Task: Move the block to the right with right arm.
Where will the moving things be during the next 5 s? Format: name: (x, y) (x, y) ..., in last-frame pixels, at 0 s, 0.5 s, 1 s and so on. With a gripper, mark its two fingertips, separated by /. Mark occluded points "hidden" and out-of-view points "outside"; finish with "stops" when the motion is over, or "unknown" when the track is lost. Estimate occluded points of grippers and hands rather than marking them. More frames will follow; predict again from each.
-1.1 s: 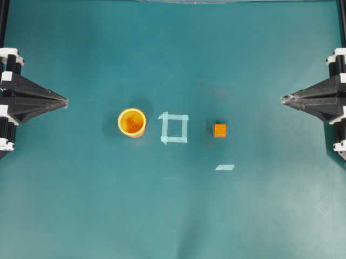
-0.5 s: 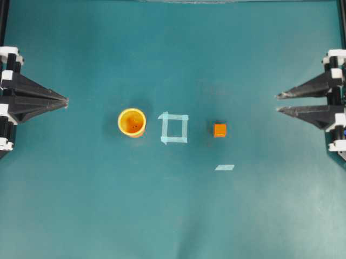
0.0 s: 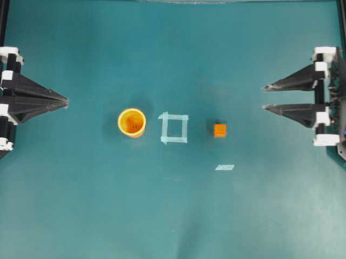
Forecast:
orange block: (220, 131) (220, 131) (220, 131) (220, 131) (219, 130) (218, 130) (216, 129) (218, 123) (240, 118) (274, 115) (313, 115)
right gripper: (263, 89)/(263, 107) (248, 97)/(248, 114) (232, 105)/(232, 121) (217, 113)/(217, 128) (216, 116)/(216, 131) (215, 119)/(215, 134) (213, 120)/(213, 135) (215, 115)/(215, 130) (237, 109)/(237, 126) (272, 106)/(271, 124) (312, 105)/(311, 124)

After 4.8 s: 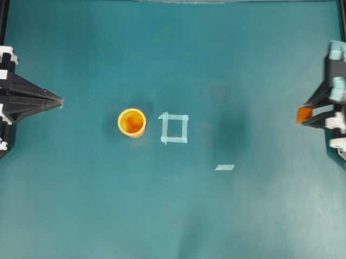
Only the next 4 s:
orange block: (304, 115) (331, 115) (345, 115) stops
right gripper: (303, 105)/(302, 124) (331, 105)/(329, 124) (345, 105)/(343, 125) stops

